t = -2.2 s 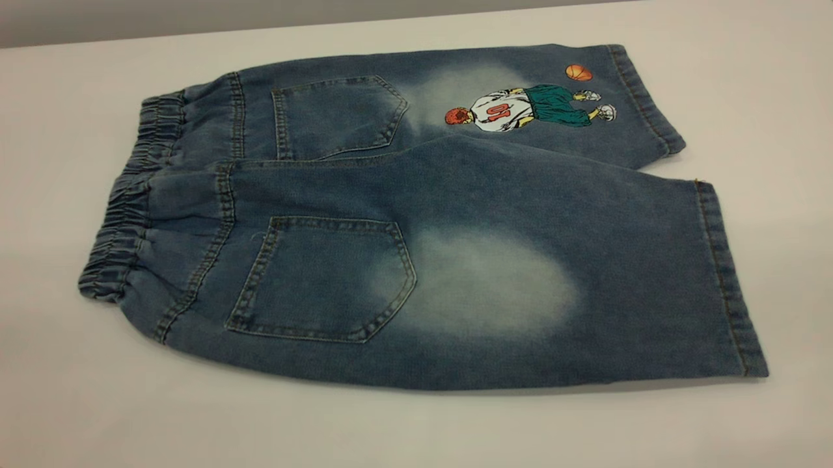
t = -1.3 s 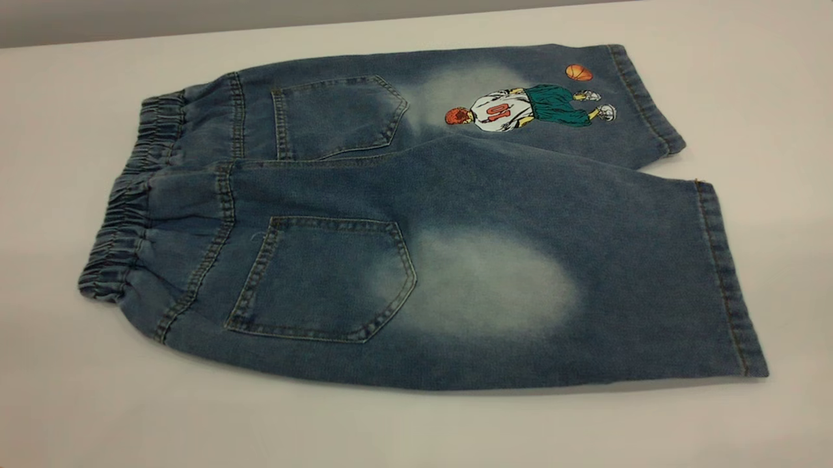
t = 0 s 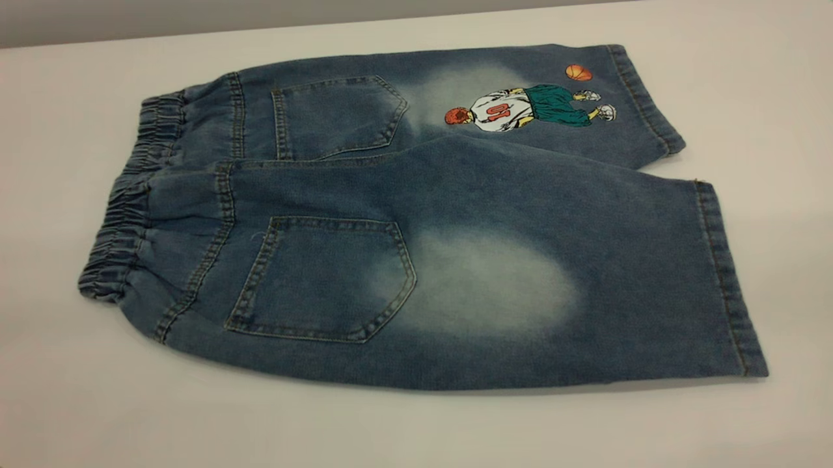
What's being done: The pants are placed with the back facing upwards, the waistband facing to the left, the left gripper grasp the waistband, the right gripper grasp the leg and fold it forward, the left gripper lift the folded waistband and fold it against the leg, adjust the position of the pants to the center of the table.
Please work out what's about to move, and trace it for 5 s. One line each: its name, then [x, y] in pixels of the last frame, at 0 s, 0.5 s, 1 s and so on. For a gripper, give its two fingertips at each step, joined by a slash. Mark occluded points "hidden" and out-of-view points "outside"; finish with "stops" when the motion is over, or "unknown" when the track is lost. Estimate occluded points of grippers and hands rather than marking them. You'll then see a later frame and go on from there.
right gripper: outside outside outside outside [646, 120]/[698, 174] [699, 222]/[744, 282] [705, 302]/[753, 368] [701, 340]/[751, 412] [691, 339]/[741, 411] [680, 322]/[723, 390] [674, 277]/[711, 343]

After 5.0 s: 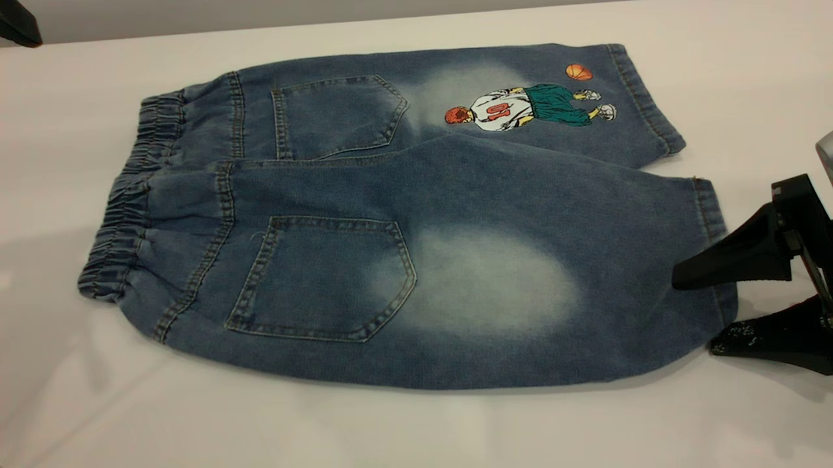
left gripper: [36, 42]/[0, 61] [36, 40]/[0, 61] [36, 40]/[0, 61] [39, 44]/[0, 65] [53, 89]/[0, 113] [83, 171]/[8, 197] [120, 270]/[46, 290] [141, 282]/[69, 301] [144, 278]/[84, 293] [135, 282]/[103, 292] [130, 284]/[119, 292]
right gripper: [674, 277]/[711, 343] [660, 201]/[677, 279] [670, 258]/[707, 331] [687, 288]/[695, 308] [692, 260]/[701, 276] [686, 220]/[695, 235] stops

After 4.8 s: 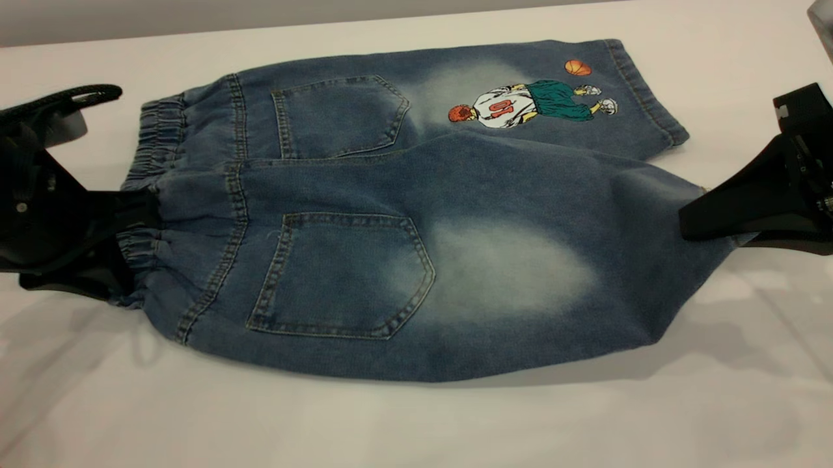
blue denim pants: [420, 209] [419, 206] [412, 186] [404, 153] [402, 128] [409, 116] [424, 95] [428, 89] [432, 97] [434, 116] [436, 136]
left gripper: [130, 285]/[117, 294] [128, 269]/[119, 277] [119, 201]/[113, 210] [126, 147]/[120, 155] [141, 78]/[135, 87] [171, 55]/[164, 63] [201, 26]/[195, 35] [214, 25]/[208, 33] [221, 52]/[211, 59] [216, 59]/[195, 65] [212, 67]/[178, 71]
right gripper: [682, 221]/[690, 235] [680, 209]/[688, 223] [678, 142]/[685, 156] [675, 58]/[682, 72] [672, 26]/[679, 39] [657, 12]/[663, 25] [644, 7]/[651, 20] [639, 8]/[645, 21] [645, 19]/[654, 34] [644, 32]/[665, 48] [642, 45]/[677, 63]

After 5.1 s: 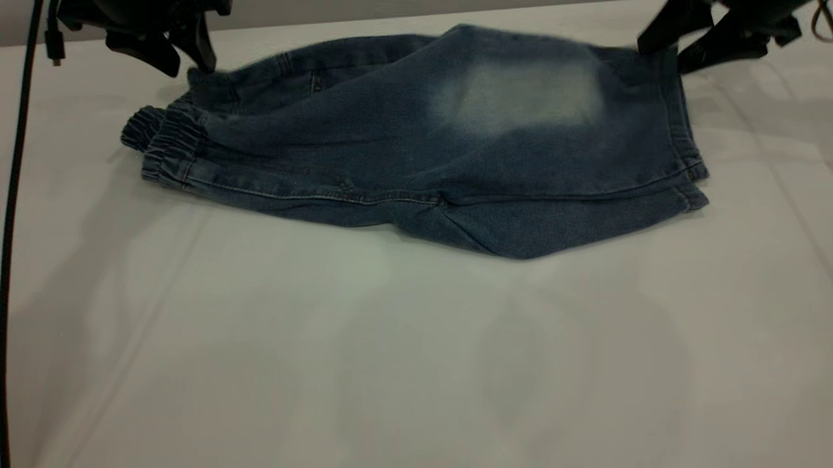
blue denim pants: [436, 140] [433, 139] [433, 139] [434, 139] [434, 140] [436, 141] [437, 140] [433, 135] [429, 130] [426, 125] [430, 121]
left gripper: [211, 69]/[174, 73] [188, 28]/[130, 30] [141, 30]/[77, 32] [140, 58]/[83, 64] [172, 85]/[125, 96] [195, 106]/[164, 116] [198, 96]/[184, 100] [198, 58]/[189, 62] [202, 23]/[193, 27] [200, 6]/[191, 7] outside
right gripper: [642, 48]/[679, 66] outside outside outside outside outside outside outside [460, 38]/[511, 26] [437, 115]/[486, 92] [425, 147]/[474, 122]

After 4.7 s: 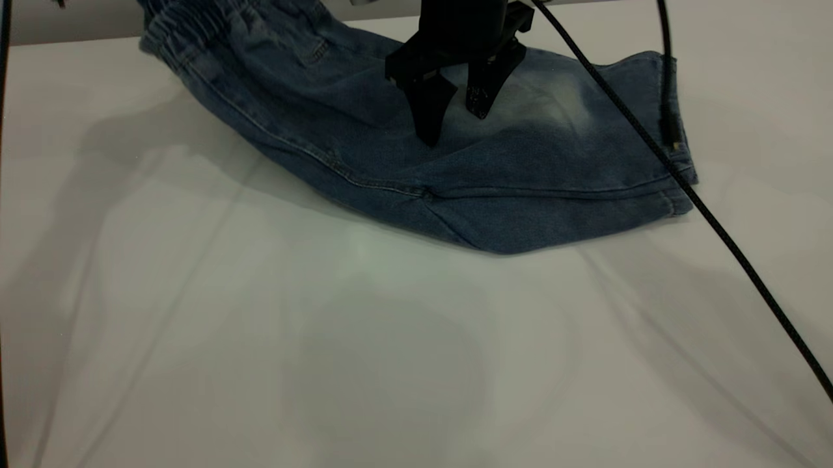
blue denim pants: [424, 124] [433, 120] [442, 116] [453, 117] [458, 117] [461, 118] [475, 120] [495, 125] [502, 127] [509, 129] [518, 132]
right gripper: [429, 143]/[478, 116] [423, 149]/[472, 125] [416, 155]/[467, 134] [432, 131]/[481, 103] [478, 88]/[527, 61] [533, 72]/[583, 53] [547, 99]/[595, 86] [548, 106]/[596, 94] [549, 85]/[596, 69] outside outside

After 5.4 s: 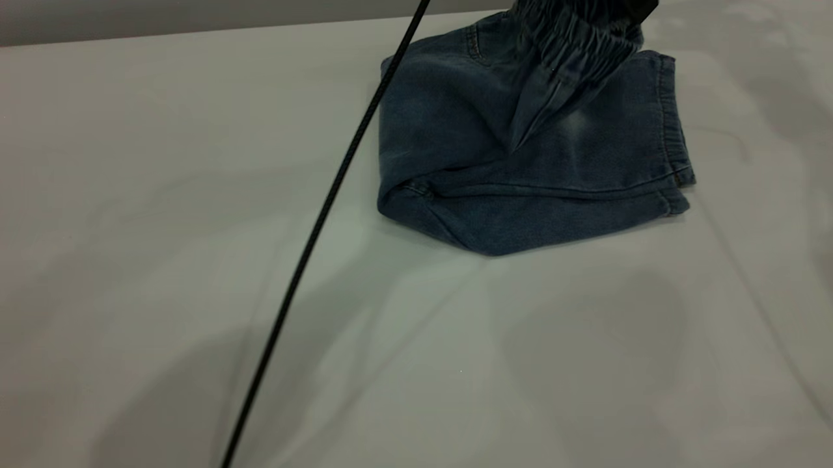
blue denim pants: [526, 135] [531, 140] [531, 140] [531, 140] [531, 141] [522, 143] [500, 147] [479, 151] [471, 152] stops
left gripper: [625, 26]/[612, 22] outside outside [549, 69]/[492, 41] [548, 109]/[495, 79] [528, 137]/[477, 105] [499, 129]/[447, 99] [469, 121]/[418, 92] outside outside outside

